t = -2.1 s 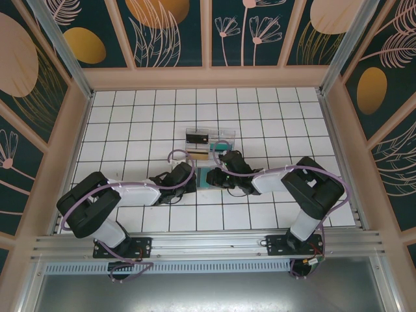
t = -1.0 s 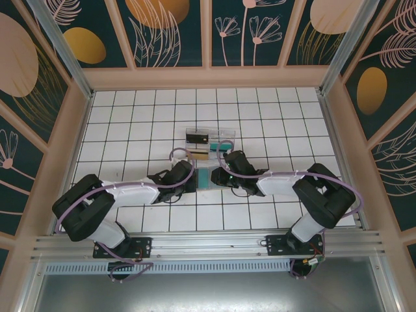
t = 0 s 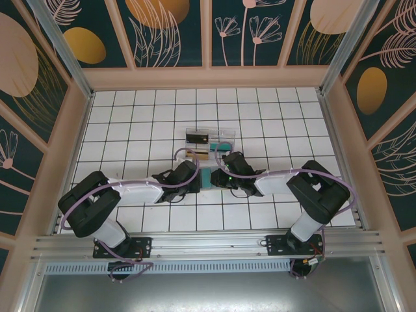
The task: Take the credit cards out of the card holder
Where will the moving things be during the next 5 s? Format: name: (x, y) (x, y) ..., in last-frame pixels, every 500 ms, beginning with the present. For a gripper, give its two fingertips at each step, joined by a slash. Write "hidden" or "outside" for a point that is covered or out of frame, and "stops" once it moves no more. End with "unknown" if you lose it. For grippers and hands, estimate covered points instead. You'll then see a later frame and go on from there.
teal credit card: (204, 177) (204, 177) (205, 177) (205, 177) (205, 177) (206, 177) (206, 177) (205, 177) (205, 177) (209, 177) (213, 177)
robot's right gripper: (212, 178)/(215, 179) (212, 177)/(214, 177) (210, 176)/(212, 177) (210, 177)/(212, 178) (211, 178)/(211, 178) (214, 177)/(215, 178) (212, 177)/(214, 178) (212, 178)/(213, 179) (212, 178)/(212, 178) (219, 178)/(219, 178) (222, 176)/(224, 177)

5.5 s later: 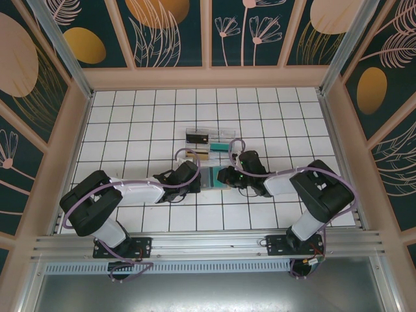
teal credit card: (217, 177) (217, 177) (216, 177) (217, 177) (217, 176) (219, 173) (224, 157) (222, 143) hidden hidden hidden
robot's left gripper: (196, 182)/(196, 182) (194, 181)/(194, 181) (206, 176)/(206, 176) (206, 178)/(206, 178) (207, 178)/(207, 178) (206, 178)/(206, 178) (189, 165)/(205, 164) (168, 169)/(187, 166) (161, 171)/(180, 168) stops
robot's right gripper: (217, 176)/(219, 177) (221, 174)/(224, 175) (221, 176)/(224, 177) (221, 178)/(224, 179) (219, 177)/(221, 178) (221, 174)/(221, 174) (232, 156)/(232, 156) (224, 139)/(224, 139) (223, 146)/(223, 146) (223, 150)/(223, 150) (223, 147)/(224, 143)

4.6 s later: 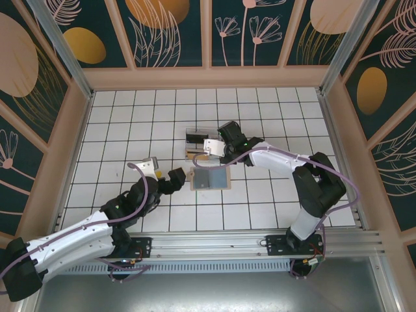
robot's left gripper: (162, 172)/(181, 169) (161, 172)/(181, 169) (164, 175)/(184, 172) (185, 183)/(198, 181) (191, 184)/(202, 182) (194, 182)/(204, 181) (192, 182)/(202, 180) (195, 182)/(206, 181) (199, 181)/(213, 180) (206, 178)/(219, 176) (199, 173)/(212, 172)
robot's right gripper: (223, 150)/(223, 150) (223, 144)/(224, 140) (222, 144)/(227, 134) (229, 169)/(230, 169) (230, 180)/(230, 180) (228, 179)/(228, 179) stops

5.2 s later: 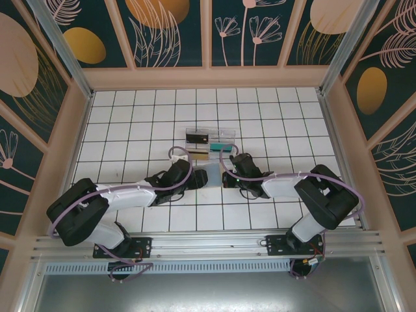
robot's left gripper: (190, 177)/(204, 175) (189, 180)/(202, 178) (193, 180)/(206, 178) (194, 179)/(213, 177) (193, 175)/(211, 174) (190, 176)/(196, 175) (189, 177)/(194, 176) (193, 177)/(197, 177) (194, 178)/(199, 178) (194, 178)/(199, 177) (195, 177)/(195, 177)
robot's right gripper: (224, 177)/(224, 177) (224, 177)/(224, 177) (224, 177)/(224, 177) (224, 177)/(224, 177) (224, 177)/(225, 177) (219, 173)/(219, 173) (212, 174)/(213, 174) (212, 174)/(213, 174) (208, 176)/(210, 177) stops

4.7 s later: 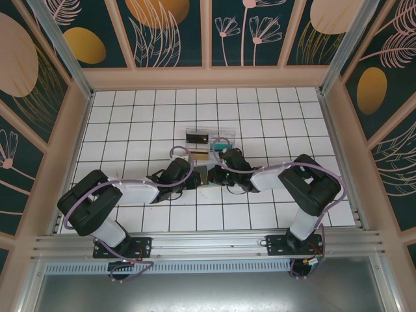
black credit card: (201, 175) (203, 175) (206, 174) (205, 174) (213, 168) (221, 162) hidden hidden hidden hidden hidden
robot's left gripper: (194, 178)/(199, 177) (195, 176)/(196, 176) (196, 176)/(196, 176) (196, 176)/(196, 176) (196, 176)/(196, 176) (194, 178)/(194, 178) (167, 161)/(187, 157) (143, 169)/(163, 162) (140, 172)/(160, 164) stops
robot's right gripper: (208, 176)/(208, 176) (210, 176)/(210, 176) (213, 175)/(214, 175) (210, 173)/(212, 174) (219, 174)/(219, 174) (229, 169)/(229, 169) (212, 146)/(212, 146) (197, 142)/(197, 141) stops

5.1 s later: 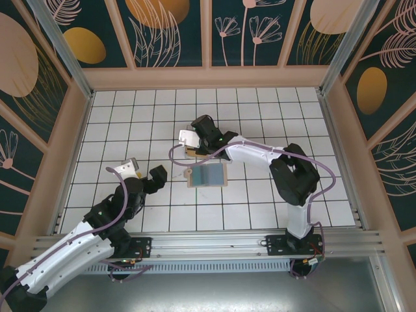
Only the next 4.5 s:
robot's left gripper: (141, 173)/(161, 167) (141, 174)/(161, 167) (142, 174)/(163, 168) (143, 174)/(163, 167) (143, 174)/(163, 167) (143, 174)/(164, 167) (144, 174)/(164, 167) (144, 174)/(164, 168) (144, 174)/(164, 168) (157, 176)/(173, 172)
robot's right gripper: (199, 141)/(200, 136) (201, 138)/(203, 130) (203, 133)/(206, 125) (200, 133)/(203, 125) (210, 119)/(213, 116) (213, 125)/(214, 124) (209, 127)/(210, 126) (209, 128)/(211, 126) (211, 122)/(214, 121) (220, 141)/(221, 140)

